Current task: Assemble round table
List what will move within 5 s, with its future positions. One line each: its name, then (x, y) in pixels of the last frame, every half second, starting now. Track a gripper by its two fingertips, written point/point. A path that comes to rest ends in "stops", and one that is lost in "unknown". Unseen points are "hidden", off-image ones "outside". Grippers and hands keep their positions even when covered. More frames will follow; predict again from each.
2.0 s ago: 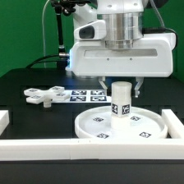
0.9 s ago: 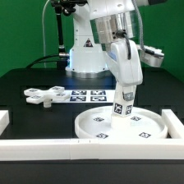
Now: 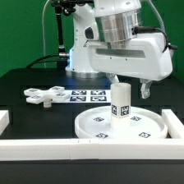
gripper: (120, 92)/(142, 97) (110, 95)/(141, 94) (109, 97)/(140, 93) (115, 97)/(139, 91) (117, 99)/(134, 91) (126, 100)/(131, 92) (125, 101)/(119, 93) (127, 101)/(116, 93) (125, 100)/(118, 95) (119, 101)/(121, 94) (115, 101)/(125, 95)

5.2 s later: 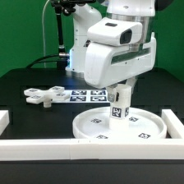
gripper: (115, 100)/(126, 96) (112, 99)/(130, 97) (112, 98)/(132, 98) (112, 96)/(130, 98) (117, 95)/(128, 99) (120, 94)/(125, 100) (125, 95)/(121, 100) (127, 94)/(118, 100) (129, 96)/(114, 100) (133, 93)/(115, 100) (120, 81)/(107, 86)

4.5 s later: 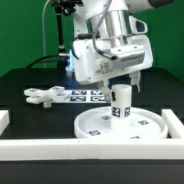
gripper: (133, 93)/(115, 100) (120, 81)/(107, 86) (107, 83)/(100, 87) (95, 79)/(90, 81) (88, 81)/(90, 83) (76, 84)/(94, 83) (76, 85)/(102, 83) (58, 86)/(88, 82) (47, 88)/(76, 83) (41, 89)/(69, 85) (34, 89)/(61, 85)

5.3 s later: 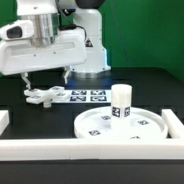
white cross-shaped table base: (47, 95) (47, 95) (47, 95) (47, 95) (47, 95) (47, 95) (47, 95) (46, 95) (50, 93) (69, 85) (88, 79)
gripper: (33, 89)/(59, 85) (31, 88)/(56, 85) (33, 90)/(58, 87) (32, 91)/(56, 88) (33, 93)/(57, 90) (32, 95)/(56, 92) (32, 97)/(56, 94) (36, 97)/(52, 95) (36, 97)/(52, 95) (58, 87)/(76, 84) (77, 80)/(96, 77)

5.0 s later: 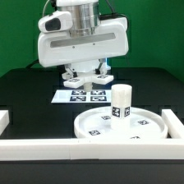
white cross-shaped table base: (88, 79) (107, 69) (118, 63) (118, 64) (118, 71) (119, 75) (120, 79) (120, 81) (121, 81) stops
gripper: (77, 80)/(96, 77) (98, 68)/(118, 64) (107, 64)/(127, 60) (107, 64)/(127, 61) (106, 72)/(125, 68) (111, 77)/(130, 73) (111, 82)/(129, 78) (110, 82)/(129, 79) (110, 82)/(129, 79) (110, 81)/(132, 81) (113, 80)/(132, 82)

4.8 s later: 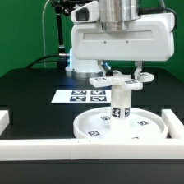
gripper: (112, 80)/(132, 82) (115, 80)/(131, 83) (119, 80)/(125, 84) (124, 80)/(119, 84) (125, 74)/(119, 80) (127, 67)/(123, 73) (118, 67)/(138, 70) (113, 71)/(141, 70) (111, 74)/(142, 68) (111, 75)/(138, 68) (115, 77)/(131, 69)

